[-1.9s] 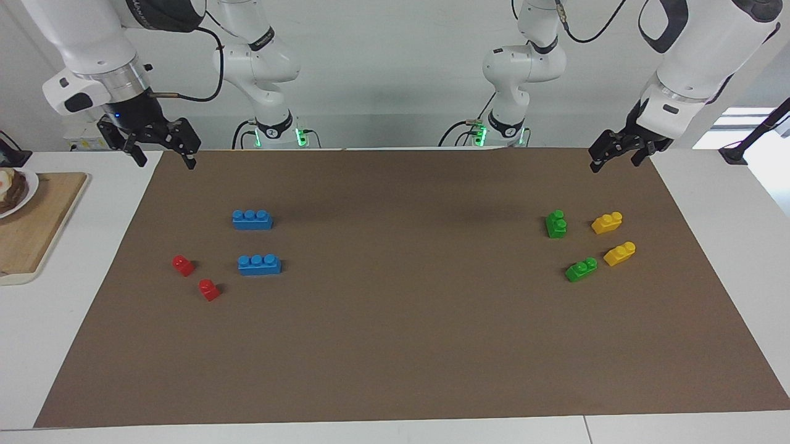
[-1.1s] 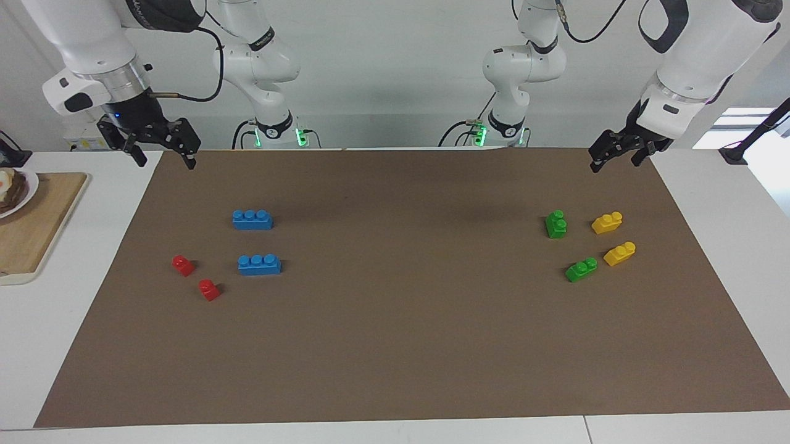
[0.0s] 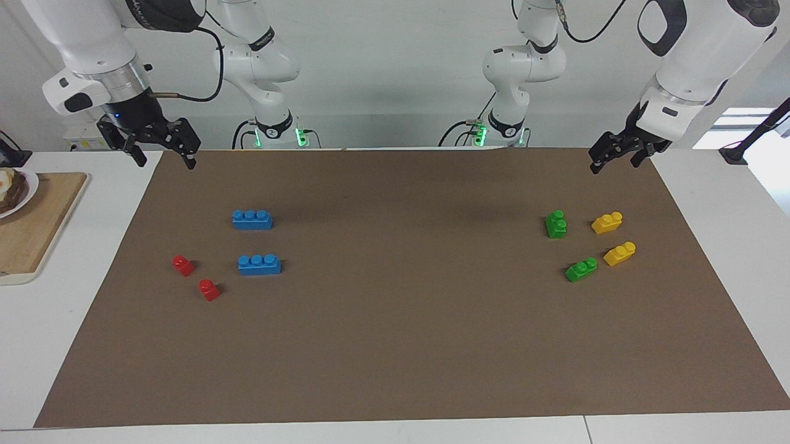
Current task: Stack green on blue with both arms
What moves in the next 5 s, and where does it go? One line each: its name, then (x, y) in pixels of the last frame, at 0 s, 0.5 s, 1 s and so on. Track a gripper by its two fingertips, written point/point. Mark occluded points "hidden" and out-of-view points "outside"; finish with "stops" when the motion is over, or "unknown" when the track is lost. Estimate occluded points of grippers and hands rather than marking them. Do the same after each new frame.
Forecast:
green toy brick: (557, 224) (557, 224) (557, 224) (557, 224) (557, 224) (557, 225) (555, 226) (566, 222) (575, 220) (565, 199) (550, 187)
robot's left gripper: (597, 171)/(634, 164) (582, 192)/(615, 186) (563, 201)/(594, 196) (551, 214)/(581, 208) (546, 221)/(575, 216) (542, 221)/(570, 216) (546, 224)/(558, 222) (558, 219)/(569, 217) (564, 220)/(573, 215) (555, 200)/(563, 194) (541, 187)/(549, 180)
robot's right gripper: (144, 163)/(190, 166) (144, 163)/(190, 166) (144, 163)/(190, 165) (146, 168)/(189, 174) (186, 194)/(205, 217) (222, 232)/(225, 262) (236, 239)/(234, 269) (241, 241)/(238, 271) (243, 244)/(240, 273) (247, 251)/(242, 280) (254, 253)/(252, 279)

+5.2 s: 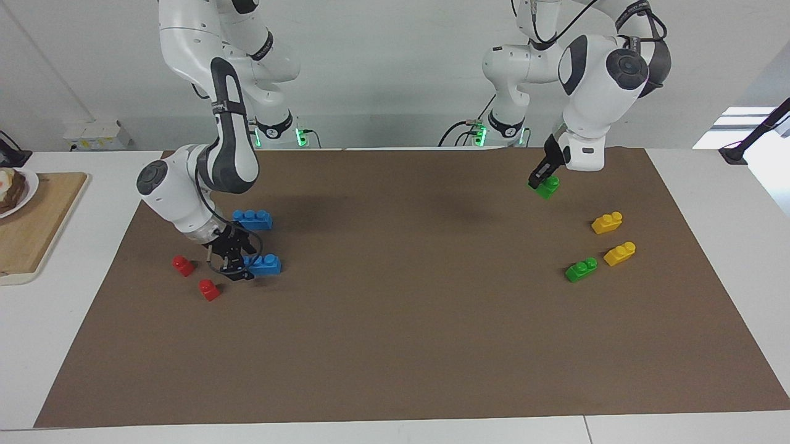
green toy brick: (546, 185) (543, 182) (543, 186) (543, 189) (542, 192) (538, 197) (502, 216) (470, 224) (449, 225) (442, 226) (439, 227)
long blue toy brick: (259, 264) (259, 264) (262, 259) (312, 258) (384, 241) (422, 235) stops
robot's left gripper: (534, 186)/(541, 178) (532, 184)/(538, 176) (534, 191)/(538, 182) (535, 194)/(538, 185) (537, 199)/(536, 189) (536, 205)/(533, 195) (496, 224)/(492, 214) (465, 232)/(462, 222) (442, 233)/(439, 223) (432, 234)/(430, 225) (431, 235)/(430, 225)
robot's right gripper: (253, 255)/(251, 278) (248, 257)/(246, 278) (248, 263)/(248, 273) (296, 263)/(296, 274) (380, 239)/(381, 250) (409, 234)/(408, 245) stops

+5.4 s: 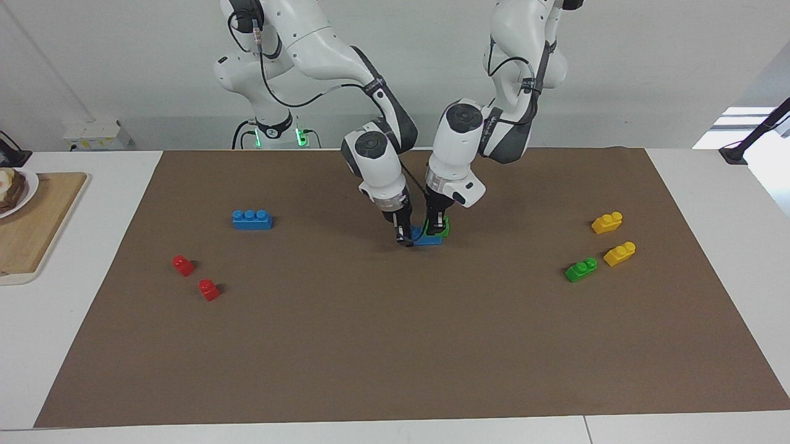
robot's left gripper: (431, 235)/(429, 225) (425, 232)/(423, 222) (425, 234)/(424, 225) (428, 241)/(426, 221) (448, 235)/(446, 206) (499, 209)/(498, 180) (538, 195)/(545, 168) (570, 188)/(589, 167) (577, 181)/(607, 167) (576, 189)/(606, 176) (582, 195)/(616, 185)
robot's right gripper: (410, 237)/(411, 246) (410, 237)/(411, 246) (410, 237)/(411, 246) (410, 237)/(410, 246) (400, 238)/(400, 259) (376, 240)/(373, 267) (310, 226)/(323, 251) (222, 201)/(254, 212) (184, 161)/(223, 165) (175, 153)/(216, 157) (174, 157)/(215, 161)

